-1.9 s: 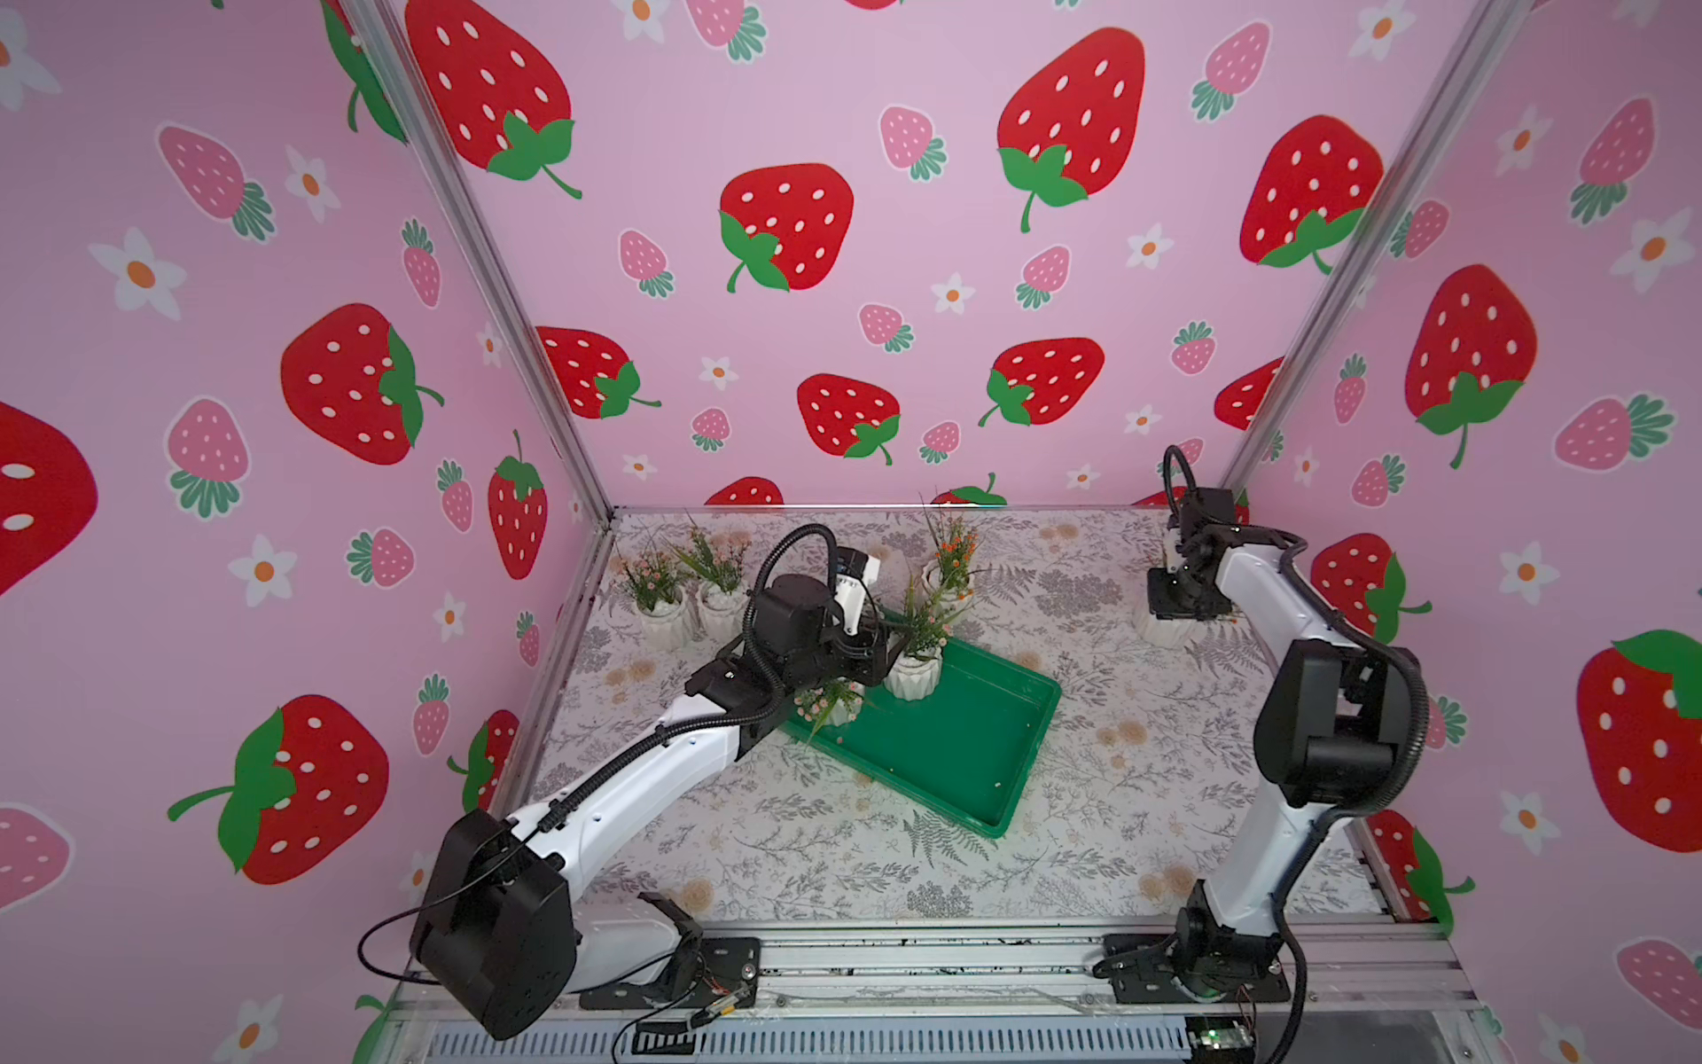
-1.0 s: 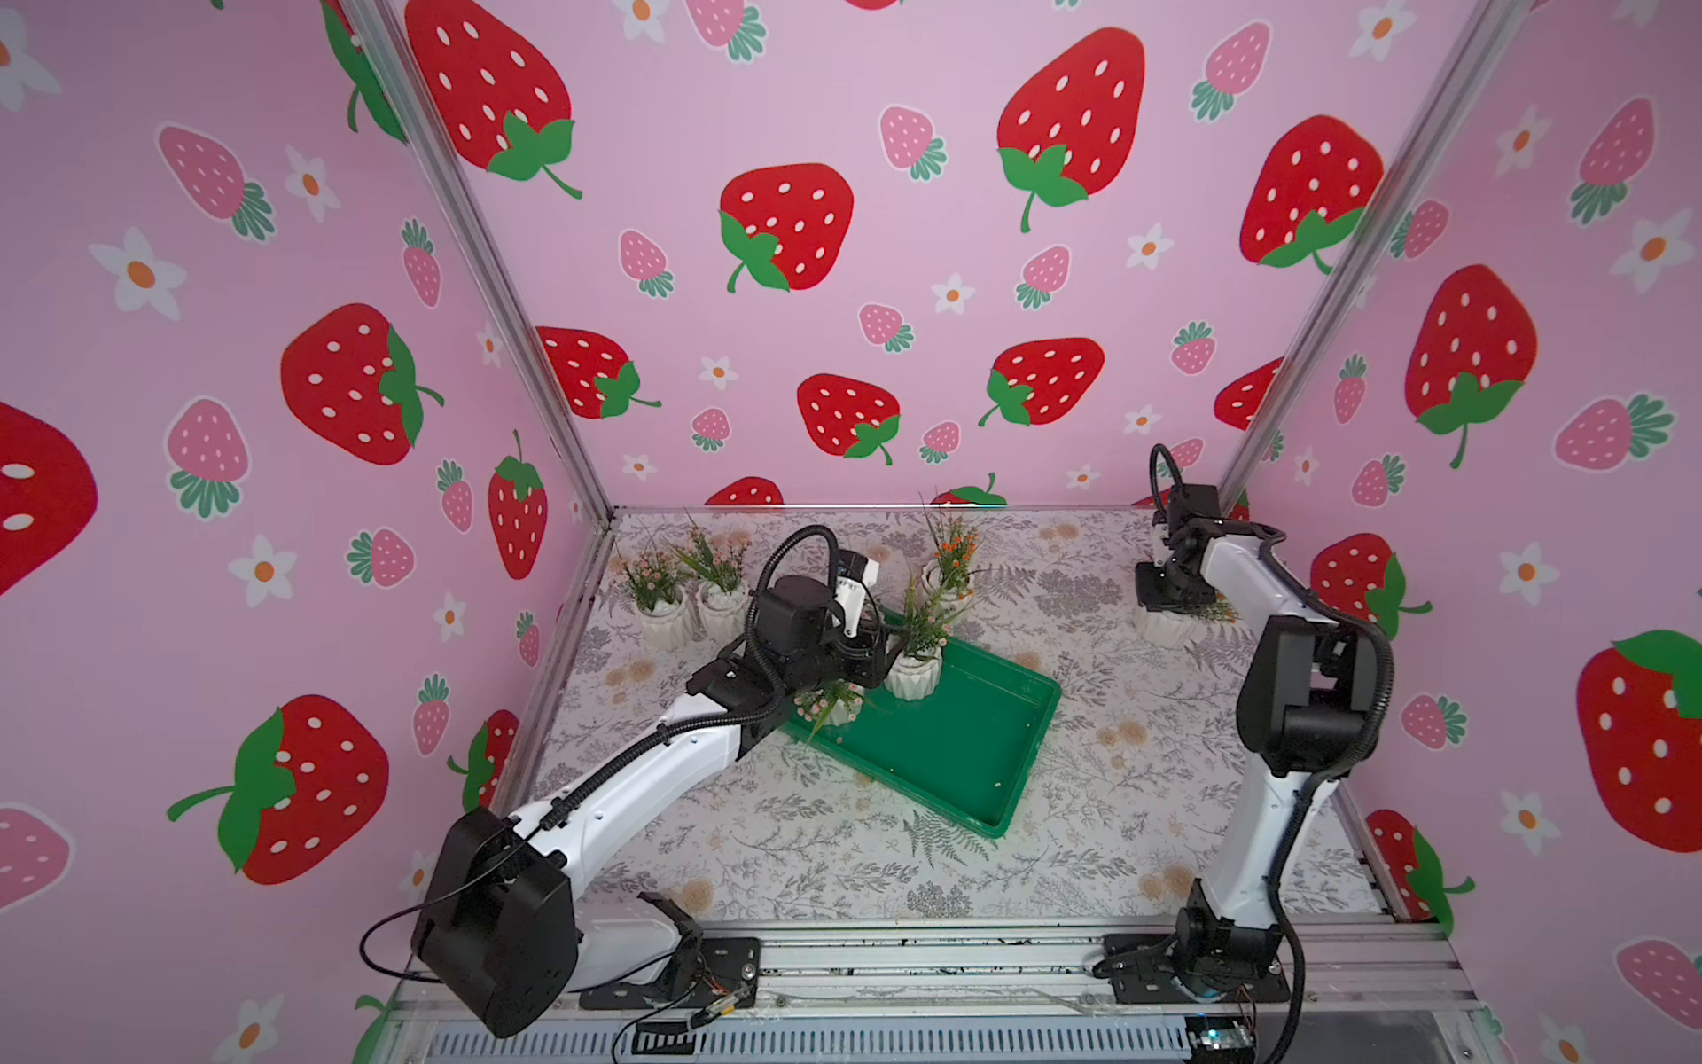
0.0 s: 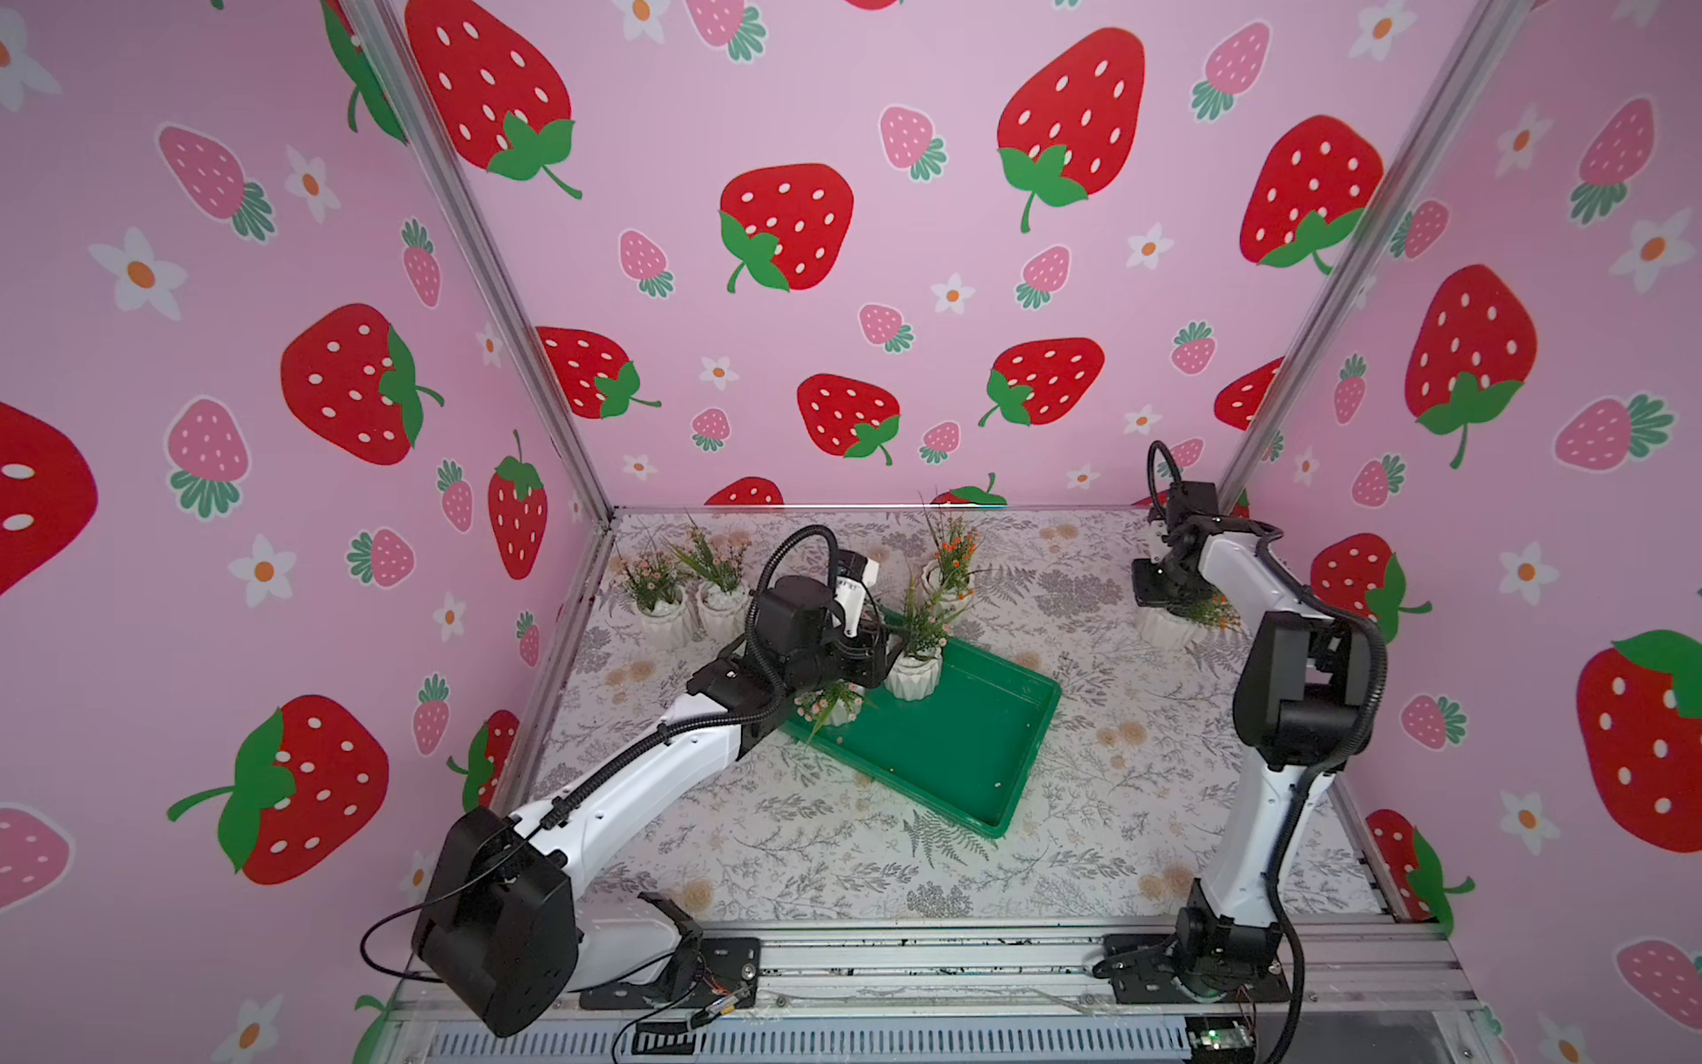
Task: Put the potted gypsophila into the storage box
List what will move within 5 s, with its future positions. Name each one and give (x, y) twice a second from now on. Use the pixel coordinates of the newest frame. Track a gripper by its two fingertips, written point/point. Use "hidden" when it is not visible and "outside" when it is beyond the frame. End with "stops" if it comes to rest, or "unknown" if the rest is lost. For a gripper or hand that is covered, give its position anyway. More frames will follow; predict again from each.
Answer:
white pot with bushy green gypsophila: (1186, 617) (1173, 630) (1125, 633) (1053, 646) (1005, 694) (947, 718) (916, 718) (902, 718) (894, 716) stops
robot's left gripper: (889, 630)/(909, 636) (895, 635)/(914, 640) (887, 639)/(907, 644) (864, 643)/(885, 646) (840, 655)/(861, 656) (807, 671)/(830, 670) (785, 677)/(808, 674) (784, 679)/(806, 676) (782, 679)/(805, 676) (775, 683)/(798, 679) (757, 681)/(783, 672)
robot's right gripper: (1149, 598)/(1155, 597) (1149, 611)/(1155, 610) (1106, 611)/(1112, 610) (1047, 632)/(1052, 630) (1004, 693)/(1008, 689) (949, 718)/(952, 713) (911, 711)/(913, 705) (896, 711)/(899, 706) (881, 719)/(884, 714) (865, 724)/(875, 707) (948, 665)/(967, 649)

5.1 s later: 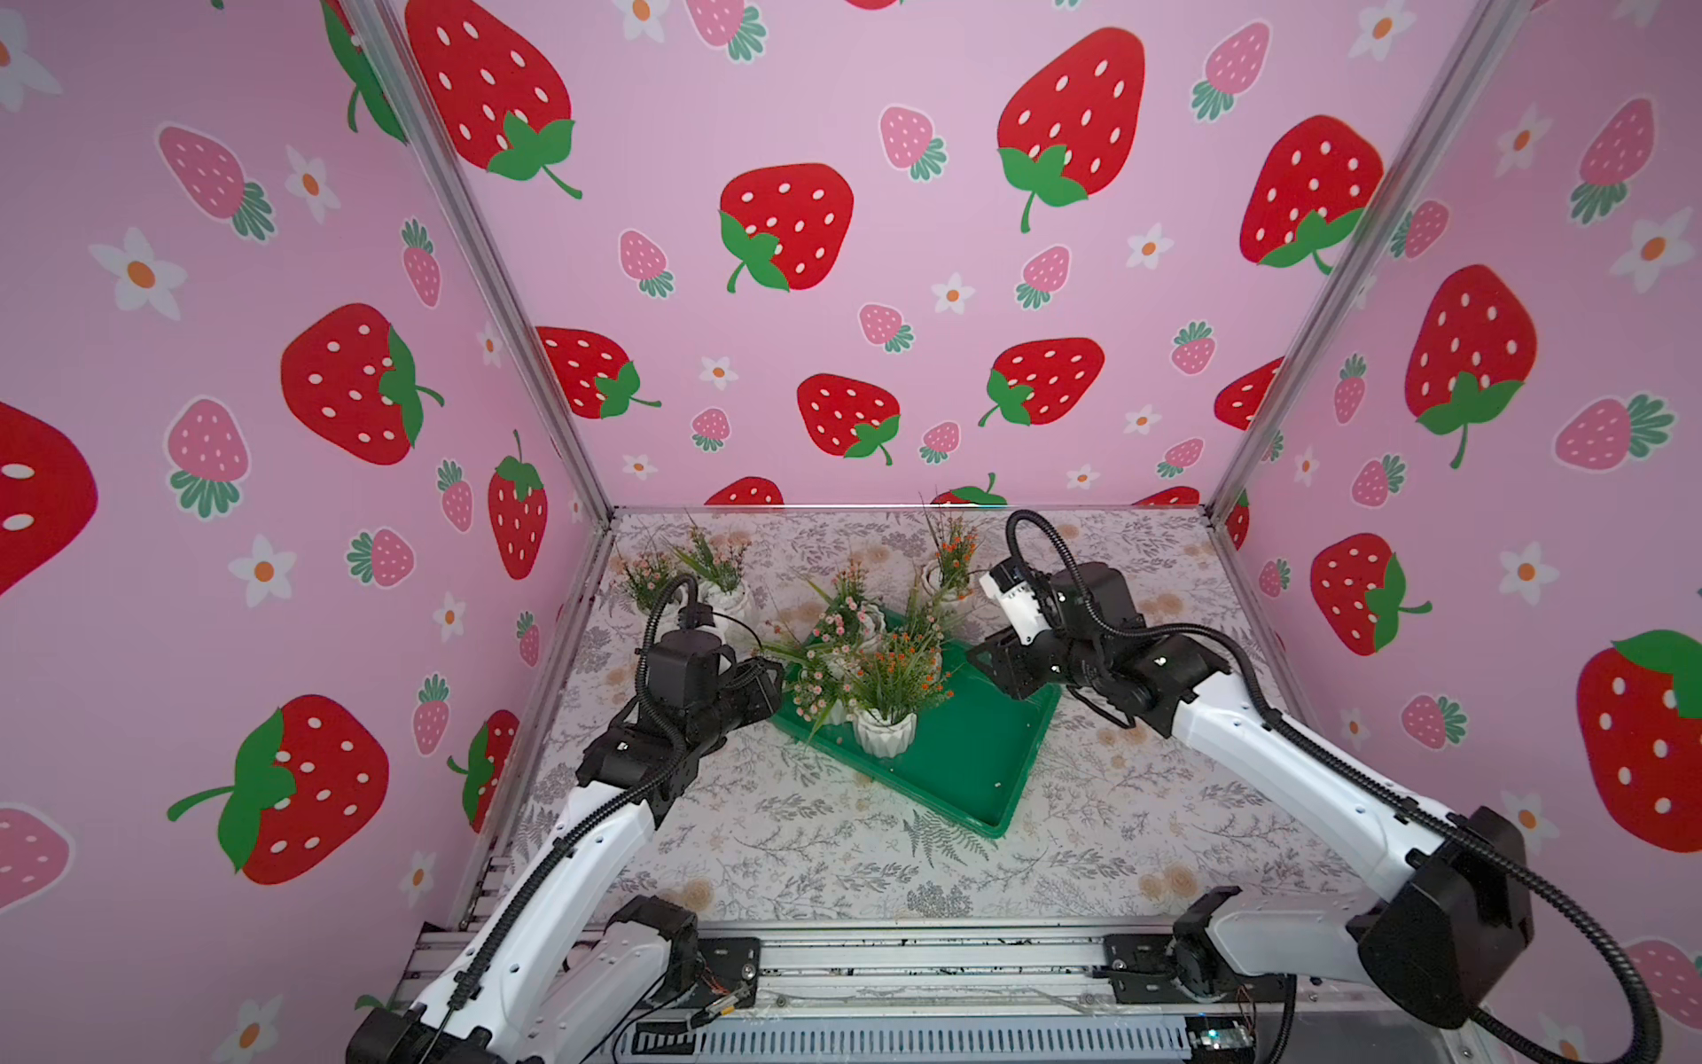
white pot with orange gypsophila: (947, 572) (947, 572) (947, 572) (947, 572) (947, 572) (948, 572) (952, 575) (978, 586) (1003, 598) (1020, 616) (1011, 655)
robot's left gripper: (755, 679)/(781, 669) (762, 663)/(787, 652) (790, 644)/(813, 639) (809, 652)/(832, 649) (811, 651)/(834, 649) (808, 651)/(832, 649) (814, 653)/(838, 651) (815, 652)/(839, 651) stops
robot's right gripper: (967, 656)/(987, 644) (1011, 611)/(1031, 615) (987, 574)/(1006, 579) (976, 569)/(991, 573) (959, 570)/(972, 573) (961, 576)/(972, 577) (971, 577)/(978, 577) (996, 592)/(1002, 593) (1030, 587)/(1037, 589) (1046, 610)/(1053, 611) (1032, 646)/(1038, 646)

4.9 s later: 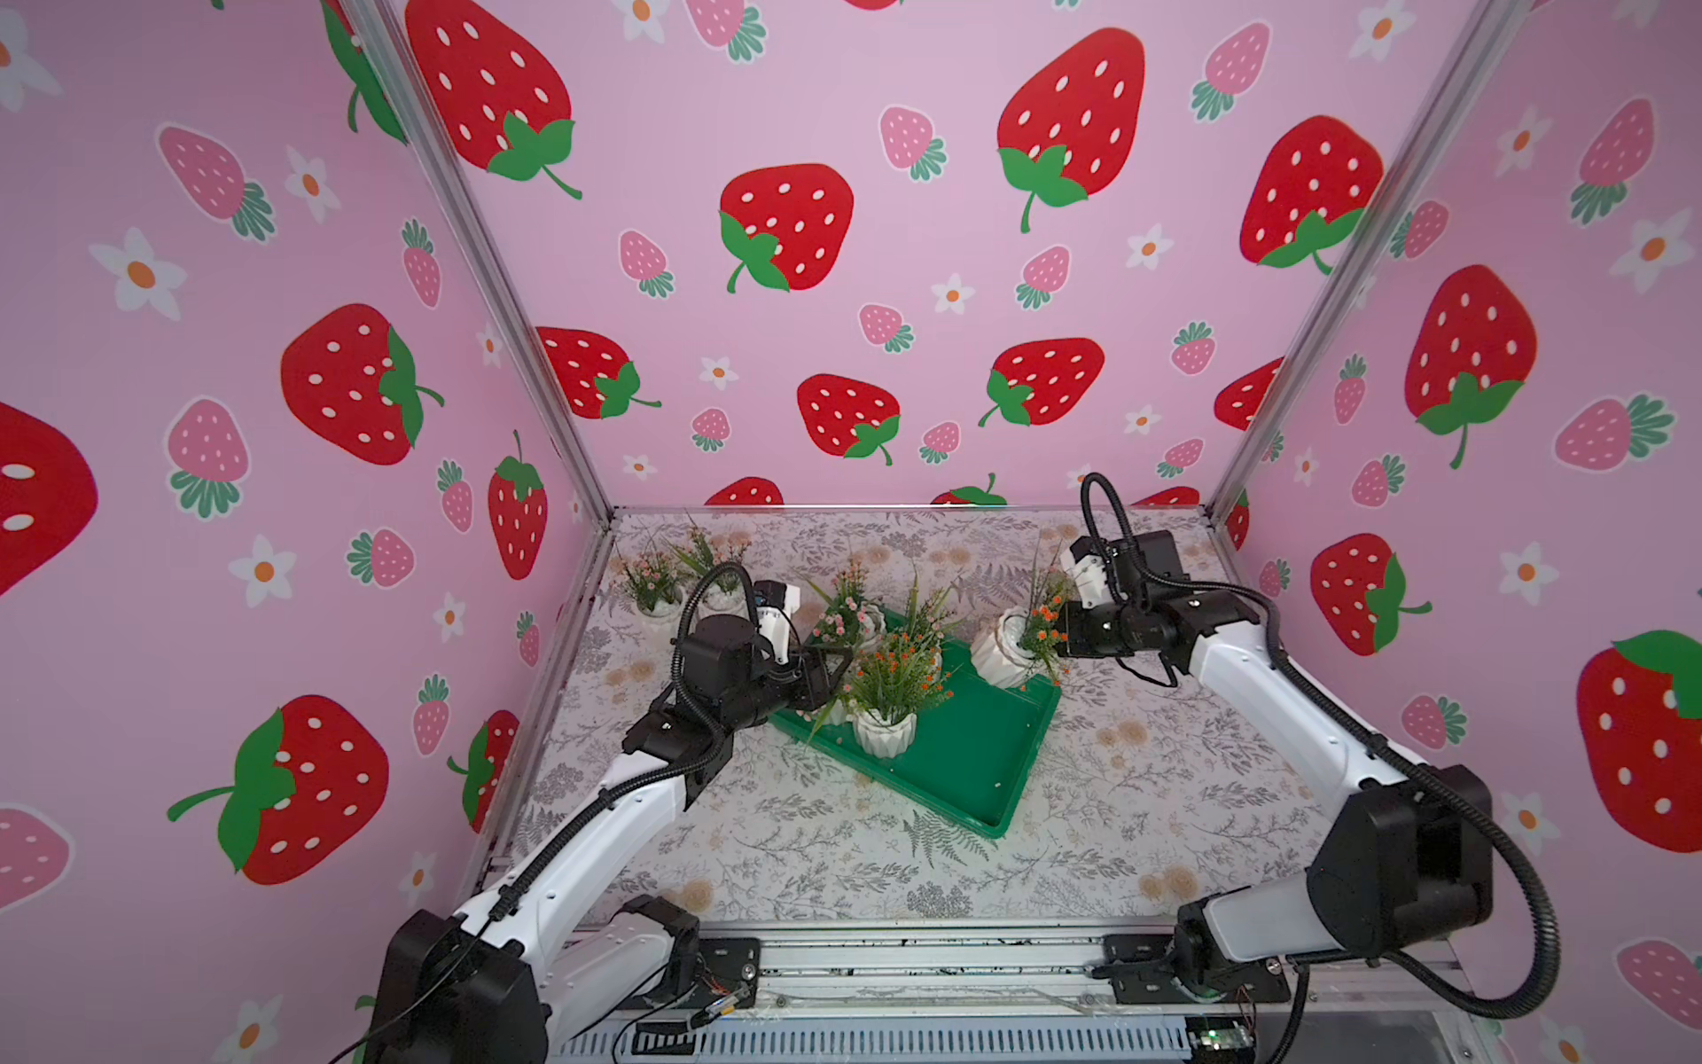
white pot with orange gypsophila: (1016, 644) (989, 700) (969, 713) (949, 726) (937, 733) stops
robot's left gripper: (827, 652)/(851, 654) (817, 655)/(842, 654) (806, 656)/(832, 655) (802, 664)/(828, 662) (800, 666)/(827, 665) (799, 671)/(825, 670) (786, 674)/(814, 670) (733, 676)/(762, 664) (665, 688)/(691, 667) (631, 678)/(649, 655) (635, 648)/(651, 627)
robot's right gripper: (1039, 634)/(1046, 635) (1009, 683)/(1015, 682) (983, 709)/(990, 708) (970, 718)/(976, 717) (955, 714)/(962, 712) (937, 718)/(956, 713) (975, 705)/(1001, 699) (1027, 659)/(1051, 659) (1016, 662)/(1038, 662) (1009, 654)/(1030, 655) (1004, 643)/(1022, 646)

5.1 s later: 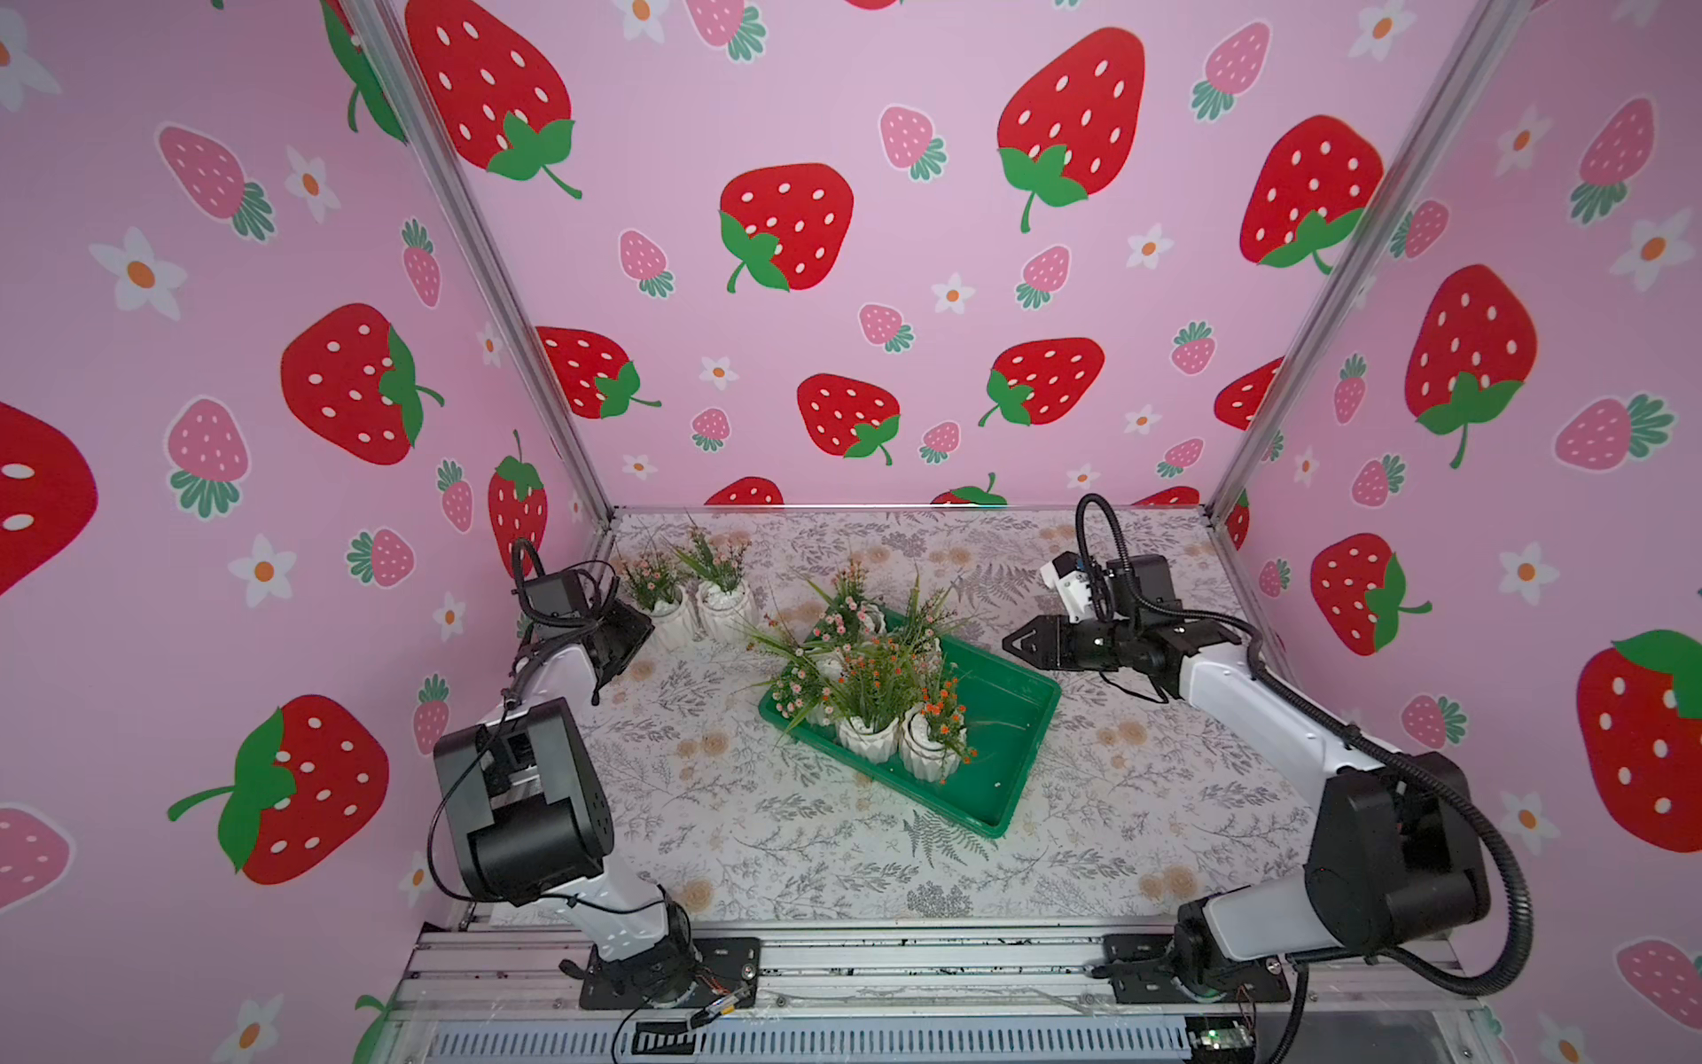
white pot with short gypsophila: (660, 606) (660, 606) (660, 606) (660, 607) (664, 611) (667, 613) (671, 614) (710, 603) (772, 584) (861, 582) (928, 600)
robot's left gripper: (633, 640)/(648, 619) (632, 625)/(643, 610) (631, 620)/(642, 608) (639, 621)/(648, 613) (638, 620)/(643, 617) (646, 625)/(651, 622) (643, 619)/(648, 615) (648, 599)/(654, 596) (722, 577)/(728, 576) (823, 565)/(829, 566) (921, 567)/(926, 569)
robot's right gripper: (1005, 643)/(1023, 645) (1009, 642)/(1028, 643) (1010, 642)/(1029, 644) (1014, 640)/(1033, 641) (1016, 640)/(1035, 641) (1017, 639)/(1037, 641) (1020, 637)/(1040, 638) (1023, 638)/(1042, 639) (1032, 640)/(1051, 642) (1046, 647)/(1065, 649) (1068, 658)/(1088, 664)

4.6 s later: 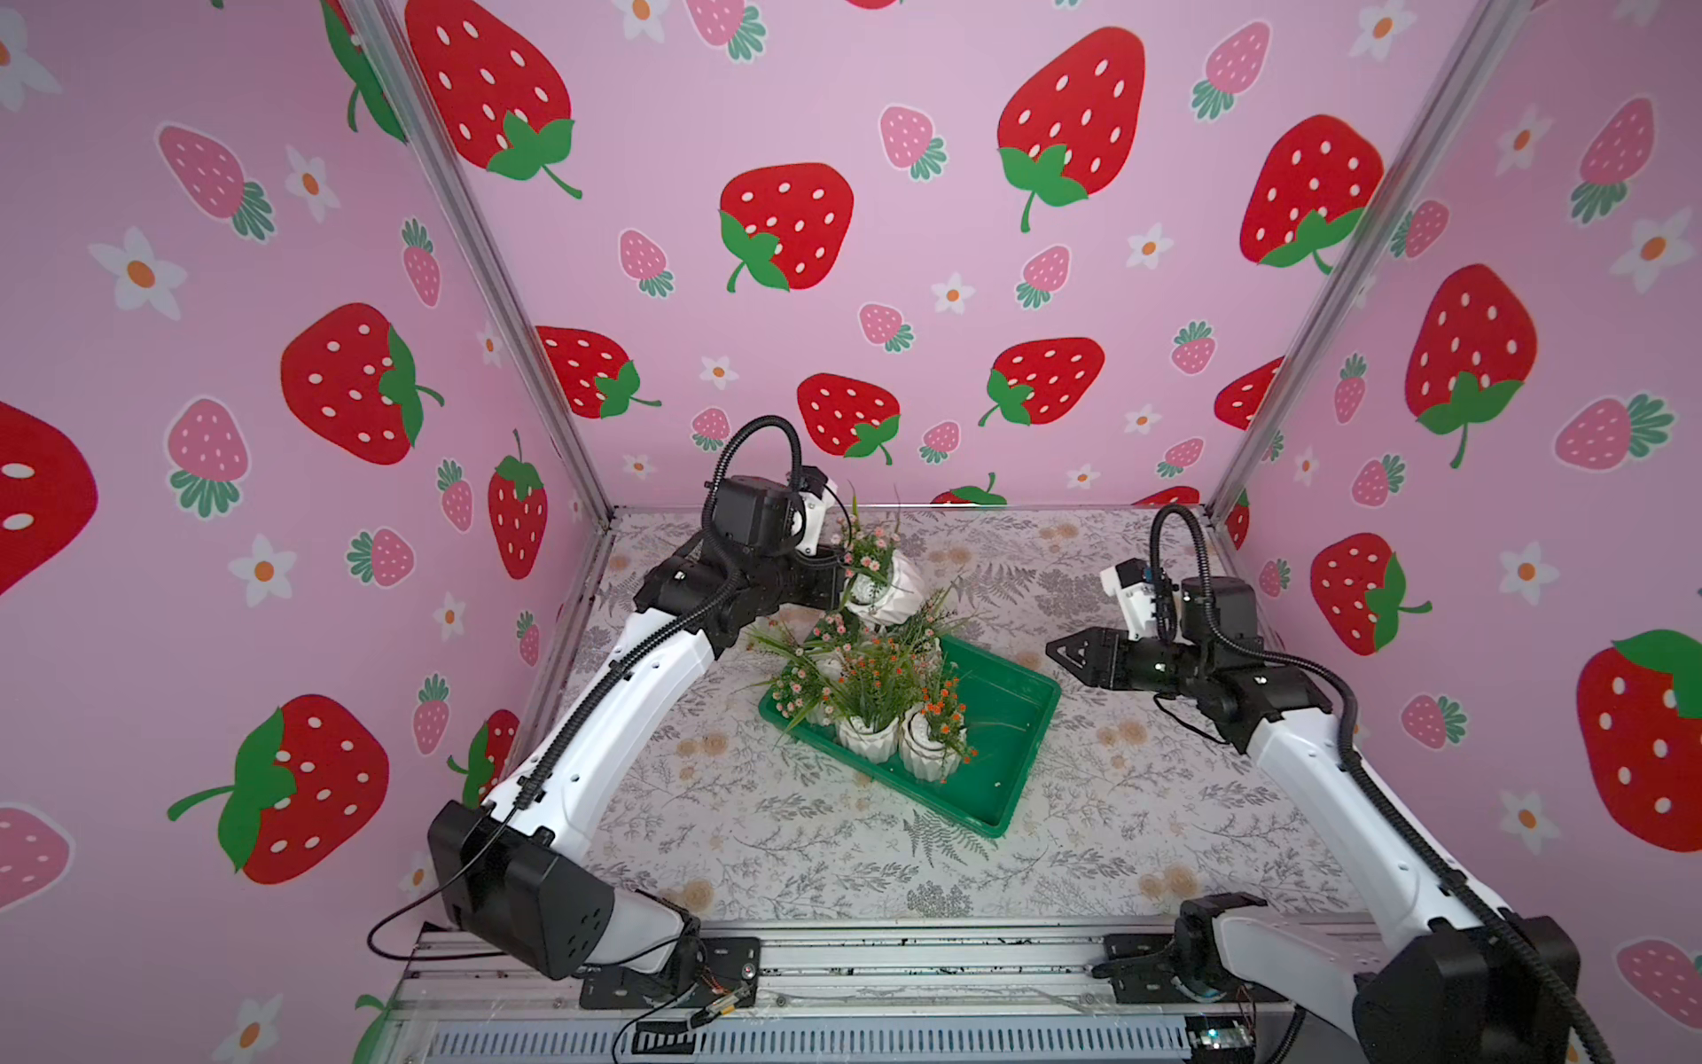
white pot with short gypsophila: (880, 583) (939, 605) (986, 626) (984, 645) (982, 663) (978, 677) (974, 684) stops
robot's left gripper: (846, 566)/(852, 567) (935, 572)/(941, 574) (969, 603)/(974, 606) (969, 630)/(974, 633) (965, 639)/(969, 643) (960, 643)/(964, 646) (953, 652)/(957, 656) (952, 659)/(956, 663) (948, 653)/(961, 664) (932, 609)/(956, 625) (791, 613)/(819, 611)
robot's right gripper: (1048, 648)/(1068, 650) (1078, 660)/(1099, 667) (1095, 675)/(1119, 685) (1097, 676)/(1121, 686) (1092, 679)/(1115, 689) (1092, 678)/(1114, 688) (1089, 679)/(1111, 689) (1086, 683)/(1108, 693) (1086, 681)/(1108, 691) (1088, 676)/(1110, 686) (1088, 663)/(1111, 672)

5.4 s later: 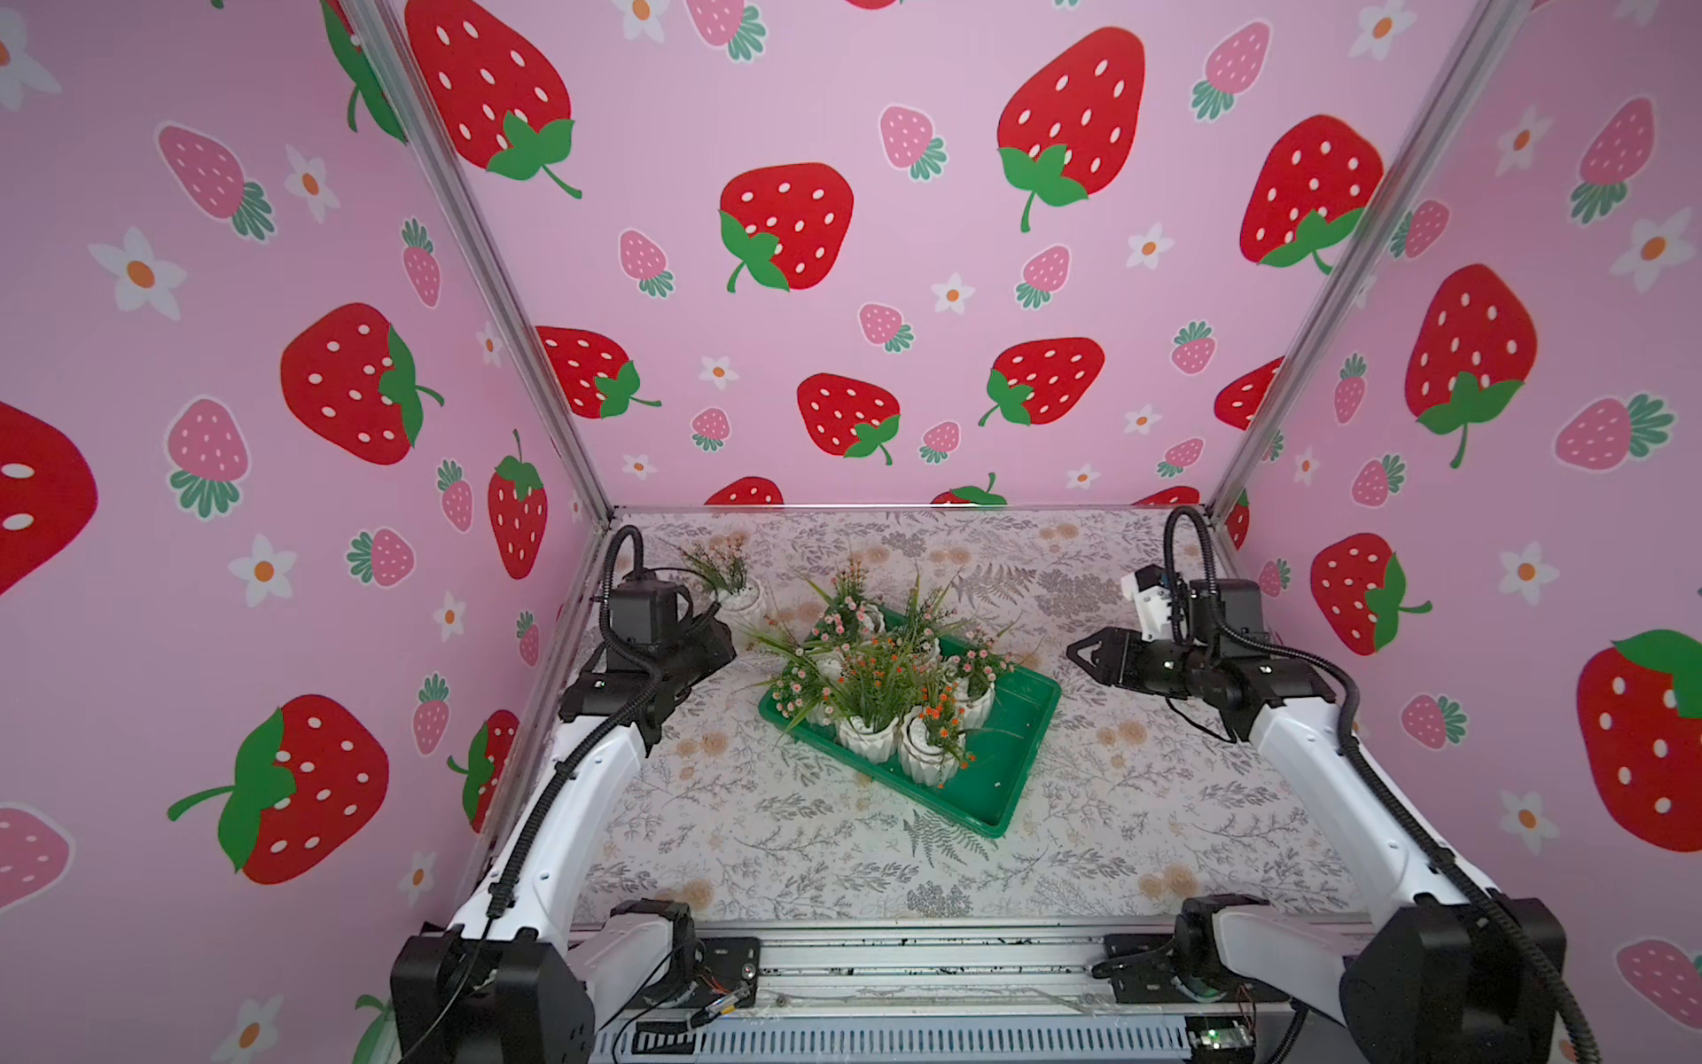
white pot with pink gypsophila: (731, 591) (731, 591) (731, 591) (731, 591) (732, 591) (739, 590) (749, 587) (760, 584) (782, 574) (837, 565) (867, 567)
robot's left gripper: (704, 644)/(728, 630) (690, 666)/(708, 649) (697, 604)/(713, 590) (708, 611)/(721, 600) (715, 609)/(724, 603) (717, 609)/(727, 604) (722, 606)/(727, 604) (739, 606)/(744, 603) (754, 575)/(759, 573) (809, 563)/(815, 562) (864, 556)/(869, 555)
robot's right gripper: (1068, 651)/(1092, 658) (1057, 643)/(1081, 648) (1026, 639)/(1049, 641) (1027, 636)/(1050, 638) (1028, 637)/(1051, 639) (1033, 634)/(1057, 636) (1037, 635)/(1061, 635) (1037, 635)/(1062, 635) (1037, 636)/(1062, 636) (1032, 627)/(1056, 628) (1022, 610)/(1048, 612)

